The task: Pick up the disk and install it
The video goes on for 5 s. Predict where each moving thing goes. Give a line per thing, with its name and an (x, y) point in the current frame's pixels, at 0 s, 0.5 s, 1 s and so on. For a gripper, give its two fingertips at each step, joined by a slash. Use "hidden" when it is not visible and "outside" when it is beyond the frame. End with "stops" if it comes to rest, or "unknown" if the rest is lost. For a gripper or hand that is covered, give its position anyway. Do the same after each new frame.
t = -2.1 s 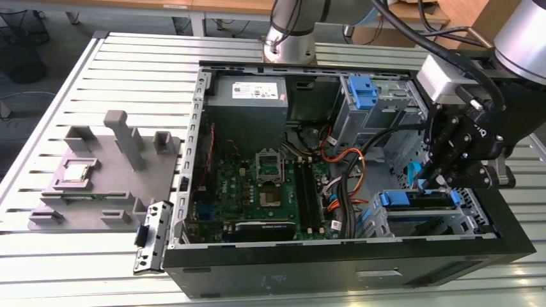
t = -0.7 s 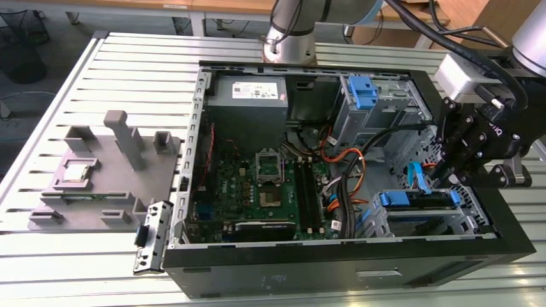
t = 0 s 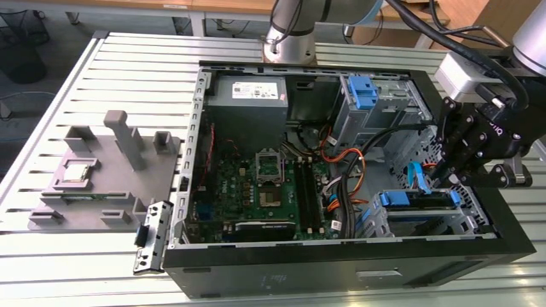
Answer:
black power connector with orange wires: (433, 180) (433, 180) (434, 180) (435, 179) (436, 179) (437, 178) (438, 177) (436, 174) (433, 171) (433, 168) (437, 167)
gripper: (436, 177)/(440, 185) (436, 176)/(440, 185) (436, 176)/(440, 185) (437, 175)/(442, 183) (438, 175)/(442, 183) (438, 175)/(443, 183) (439, 174)/(443, 183) (437, 171)/(442, 180) (435, 167)/(439, 175) (435, 164)/(439, 172) (438, 163)/(442, 171)

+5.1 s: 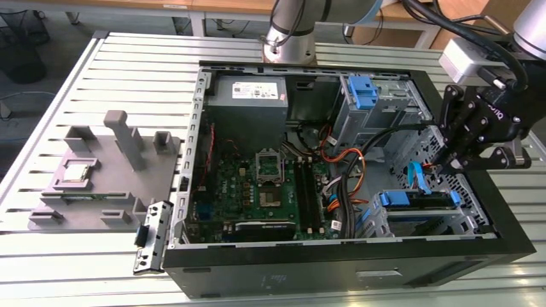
black power connector with orange wires: (438, 166) (438, 166) (439, 166) (441, 165) (443, 164) (443, 163) (444, 162) (444, 162) (447, 163) stops
gripper: (438, 163)/(443, 171) (439, 163)/(443, 171) (439, 163)/(444, 171) (440, 162)/(445, 170) (442, 160)/(446, 168) (442, 159)/(447, 167) (443, 159)/(447, 167) (443, 159)/(448, 167) (447, 159)/(451, 167) stops

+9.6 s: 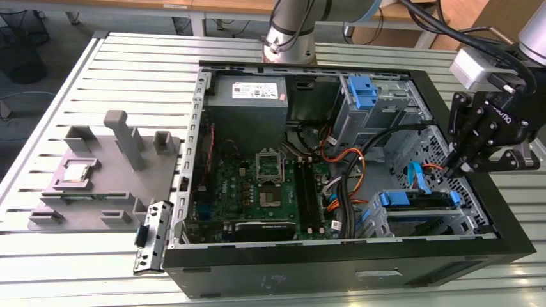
black power connector with orange wires: (447, 171) (446, 172) (445, 173) (444, 173) (444, 173) (444, 173) (444, 174) (444, 176) (443, 178) stops
gripper: (448, 168)/(452, 175) (447, 168)/(452, 176) (447, 168)/(451, 176) (448, 170)/(450, 174) (448, 170)/(450, 174) (448, 170)/(450, 174) (448, 171)/(450, 174) (447, 173)/(449, 177) (446, 176)/(448, 180) (445, 178)/(447, 182) (445, 180)/(447, 184)

